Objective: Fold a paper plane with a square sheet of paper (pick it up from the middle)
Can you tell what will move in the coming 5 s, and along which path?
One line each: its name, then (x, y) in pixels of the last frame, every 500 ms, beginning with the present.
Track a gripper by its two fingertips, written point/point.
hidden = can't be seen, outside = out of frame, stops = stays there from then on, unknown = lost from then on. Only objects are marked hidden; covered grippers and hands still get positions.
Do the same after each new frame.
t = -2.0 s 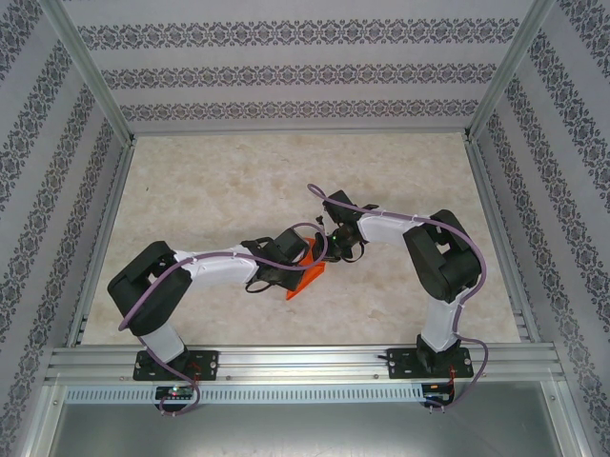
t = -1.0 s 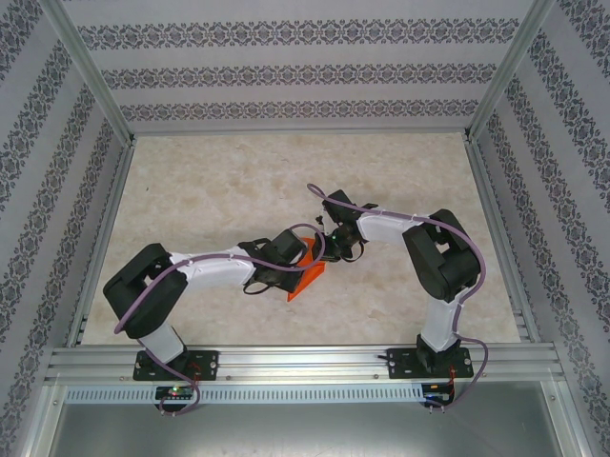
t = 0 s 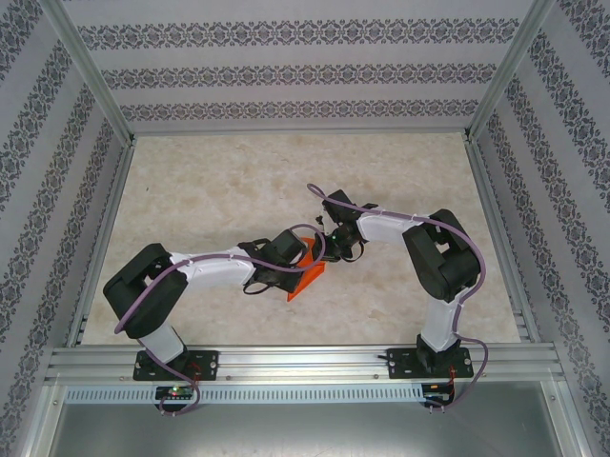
robot's right gripper: (315, 261)/(316, 261) (314, 260)/(316, 261) (314, 261)/(317, 261) (314, 260)/(316, 261) (317, 253)/(319, 254) (304, 270)/(305, 270) (305, 274)/(307, 275) (313, 267)/(314, 268) (317, 269)/(318, 269) (321, 270)/(322, 271) (311, 267)/(312, 268)

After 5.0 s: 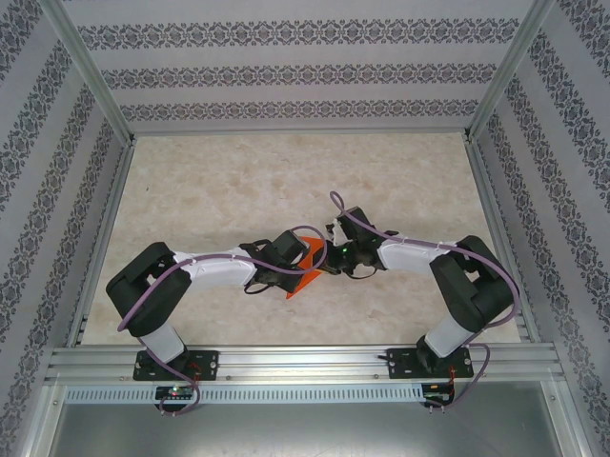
robot's left gripper: (292, 278)/(293, 278) (291, 277)/(293, 278) (286, 260)/(294, 263) (302, 282)/(306, 282) (299, 286)/(301, 287) (299, 287)/(301, 288) (296, 272)/(299, 272) (300, 281)/(304, 280) (294, 281)/(299, 280) (298, 280)/(304, 279) (300, 288)/(306, 288)

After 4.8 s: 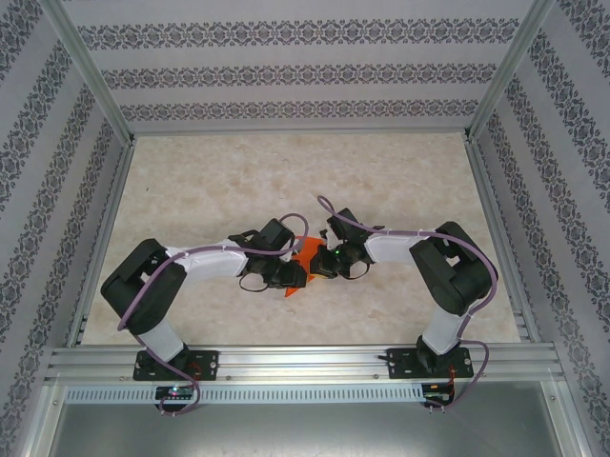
robot's left gripper: (299, 286)/(304, 285) (301, 288)/(307, 288) (297, 290)/(300, 290) (296, 290)/(300, 290) (295, 292)/(299, 292) (292, 297)/(296, 296) (287, 304)/(291, 303) (279, 294)/(284, 293) (288, 290)/(292, 290) stops
robot's right gripper: (311, 274)/(312, 274) (311, 274)/(312, 274) (311, 274)/(312, 274) (311, 274)/(312, 274) (309, 274)/(310, 275) (309, 275)/(310, 275) (309, 275)/(310, 275) (309, 275)/(309, 275) (308, 274)/(310, 275) (307, 268)/(309, 268) (296, 285)/(297, 285)

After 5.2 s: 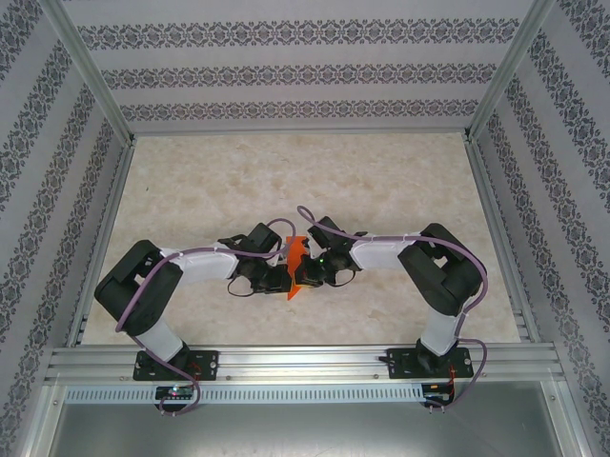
orange folded paper: (300, 263) (301, 261) (303, 260) (304, 259) (304, 259) (304, 259) (304, 259) (306, 255) (309, 251) stops
robot's left gripper: (286, 291)/(289, 291) (294, 285)/(295, 285) (298, 283)/(298, 283) (293, 287)/(293, 287) (294, 292)/(294, 291) (295, 291)/(295, 291) (298, 289)/(299, 289) (296, 291)/(297, 291) (296, 291)/(296, 291) (294, 292)/(294, 292) (306, 271)/(306, 271)
robot's right gripper: (296, 285)/(296, 285) (296, 285)/(296, 285) (300, 282)/(300, 282) (299, 281)/(300, 281) (299, 281)/(300, 281) (299, 281)/(300, 281) (300, 280)/(300, 280) (301, 278)/(301, 278) (308, 267)/(309, 267) (312, 257)/(313, 258) (309, 260)/(310, 261)

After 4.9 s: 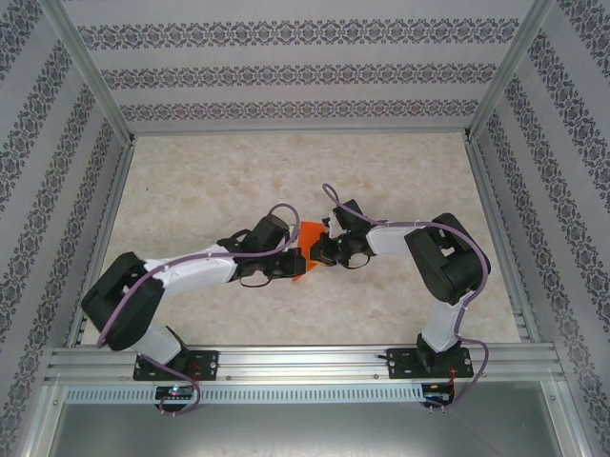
robot's left gripper: (304, 270)/(304, 270) (307, 272)/(307, 272) (304, 267)/(305, 266) (302, 269)/(303, 269) (302, 269)/(303, 269) (303, 269)/(303, 269) (303, 268)/(304, 268) (297, 273)/(298, 273) (313, 270)/(313, 270) (303, 275)/(304, 275) (285, 293)/(285, 293)
robot's right gripper: (309, 260)/(310, 261) (309, 260)/(310, 261) (309, 260)/(310, 261) (309, 260)/(310, 261) (312, 258)/(313, 259) (328, 245)/(330, 247) (316, 250)/(318, 251) (314, 255)/(315, 255) stops

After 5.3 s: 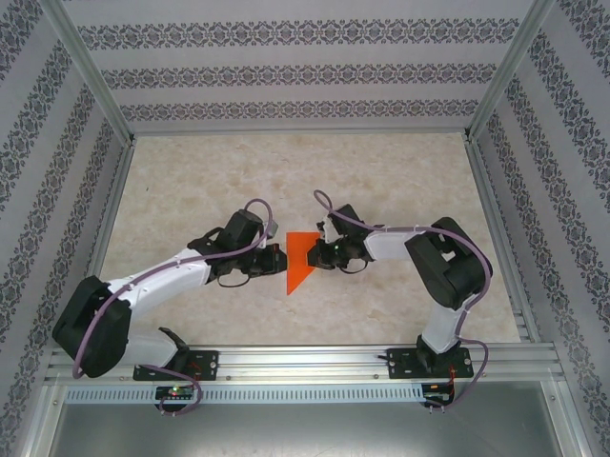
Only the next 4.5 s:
orange folded paper: (301, 257) (304, 271) (304, 271) (304, 271) (304, 271) (304, 271) (303, 270) (304, 270) (305, 270) (306, 264)
robot's left gripper: (286, 267)/(287, 267) (296, 272)/(297, 272) (297, 280)/(298, 280) (291, 284)/(292, 284) (292, 284)/(292, 284) (291, 284)/(292, 284) (290, 278)/(290, 278) (278, 265)/(288, 265) (279, 279)/(293, 281) (279, 288)/(295, 293)
robot's right gripper: (307, 265)/(308, 265) (310, 267)/(316, 269) (322, 272)/(331, 276) (316, 276)/(326, 280) (316, 276)/(324, 280) (310, 268)/(318, 273) (303, 268)/(310, 270) (308, 273)/(311, 274) (312, 277)/(312, 277) (304, 264)/(305, 264)

